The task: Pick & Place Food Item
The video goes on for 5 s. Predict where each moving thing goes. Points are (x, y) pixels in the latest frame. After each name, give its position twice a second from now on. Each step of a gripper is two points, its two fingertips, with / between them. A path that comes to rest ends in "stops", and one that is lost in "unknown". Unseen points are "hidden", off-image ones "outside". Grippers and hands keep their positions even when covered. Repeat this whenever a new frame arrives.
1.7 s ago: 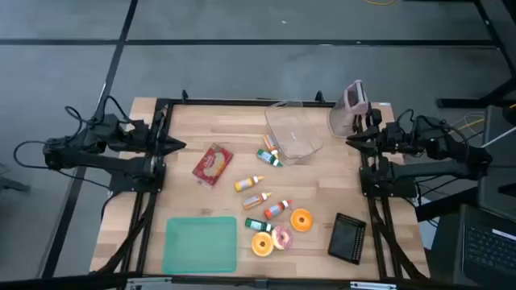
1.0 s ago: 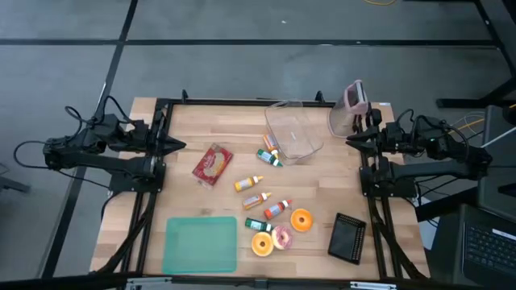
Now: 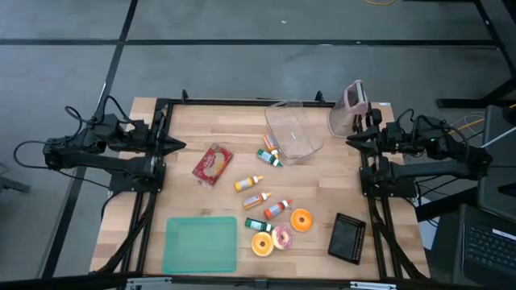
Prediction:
robot's left gripper: (188, 145)/(188, 145) (187, 141)/(187, 142) (176, 128)/(176, 128) (176, 127)/(176, 128) (177, 114)/(177, 114) (212, 126)/(213, 128) (228, 139)/(229, 141) (227, 152)/(229, 155) (229, 157)/(230, 159) stops
robot's right gripper: (345, 142)/(345, 138) (345, 132)/(345, 129) (335, 124)/(336, 121) (324, 129)/(325, 126) (317, 126)/(318, 122) (297, 130)/(298, 126) (295, 161)/(297, 155) (306, 196)/(307, 190) (300, 211)/(301, 205) (301, 216)/(302, 209) (301, 215)/(302, 211)

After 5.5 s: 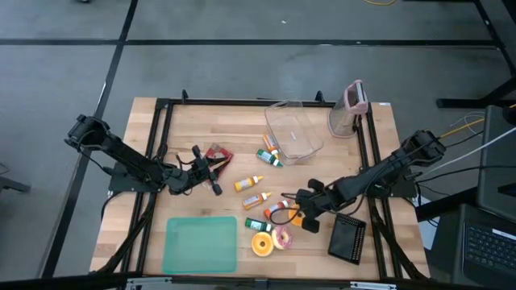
orange donut: (299, 215) (314, 207) (336, 223) (345, 230) (344, 232) (343, 232) (343, 232) hidden hidden hidden hidden
robot's right gripper: (299, 209)/(299, 209) (318, 202)/(318, 202) (341, 220)/(341, 220) (350, 225)/(350, 225) (348, 227)/(348, 227) (344, 228)/(346, 224) (331, 229)/(332, 222) (293, 215)/(295, 208) (273, 239)/(274, 231) (282, 251)/(284, 242) (283, 250)/(286, 241)

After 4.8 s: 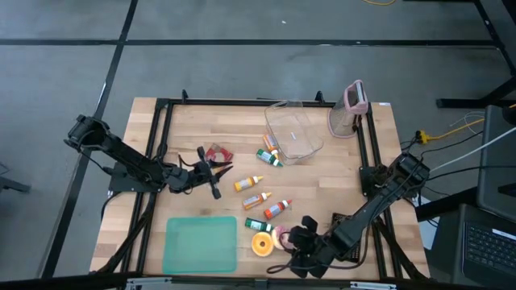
pink frosted donut: (282, 238) (282, 238) (282, 238) (281, 236) (276, 233) (301, 226) (336, 231) (343, 233) stops
robot's right gripper: (285, 249)/(287, 241) (281, 247)/(283, 239) (279, 251)/(281, 243) (278, 244)/(279, 240) (275, 241)/(275, 240) (298, 229)/(298, 229) (336, 240)/(336, 240) (338, 240)/(338, 240) (342, 238)/(342, 238) (339, 237)/(340, 237) (338, 237)/(344, 233)

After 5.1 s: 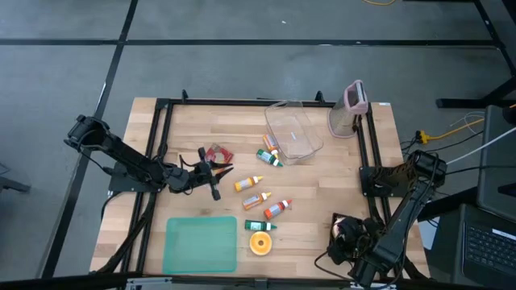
yellow donut: (260, 243) (260, 243) (260, 243) (260, 243) (260, 243) (260, 243) (260, 243) (265, 240) (275, 230) (312, 241) (338, 244)
robot's left gripper: (233, 165)/(234, 167) (233, 165)/(235, 168) (222, 167)/(223, 170) (197, 205)/(197, 208) stops
robot's right gripper: (336, 238)/(343, 234) (311, 229)/(317, 222) (268, 235)/(269, 227) (258, 254)/(259, 245) (261, 255)/(261, 247) (261, 256)/(261, 247) (260, 257)/(261, 248) (258, 256)/(258, 256) (267, 245)/(267, 244) (306, 246)/(306, 246) (335, 243)/(335, 243)

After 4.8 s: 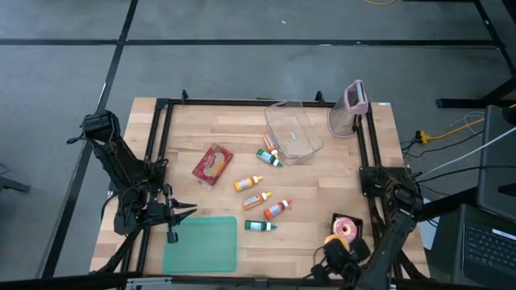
yellow donut: (337, 246) (340, 239) (343, 232) (344, 230) (344, 230) (344, 230) (344, 230) hidden hidden hidden hidden
robot's left gripper: (197, 206)/(198, 209) (197, 205)/(197, 208) (197, 206)/(197, 209) (197, 206)/(197, 209) (197, 206)/(197, 209) (197, 206)/(197, 209) (197, 205)/(198, 208) (224, 211)/(224, 214) (241, 183)/(241, 187) (243, 163)/(243, 166) (241, 162)/(242, 165)
robot's right gripper: (330, 250)/(330, 250) (342, 226)/(342, 225) (339, 230)/(340, 230) (339, 233)/(339, 233) (339, 232)/(341, 231) (334, 235)/(341, 230) (316, 232)/(322, 225) (286, 201)/(292, 193) (286, 197)/(293, 190) (291, 190)/(297, 183) (290, 184)/(296, 178)

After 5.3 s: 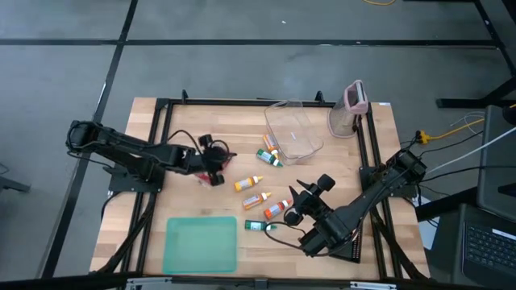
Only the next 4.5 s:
red food packet: (212, 166) (212, 166) (212, 166) (212, 165) (213, 165) (214, 163) (221, 168) (229, 181) (225, 198) (224, 217)
robot's left gripper: (226, 153)/(227, 158) (210, 160)/(213, 169) (204, 177)/(205, 186) (205, 177)/(205, 187) (206, 174)/(206, 183) (207, 179)/(207, 179) (216, 176)/(216, 176) (219, 172)/(219, 172) (218, 193)/(218, 193) (216, 208)/(216, 208)

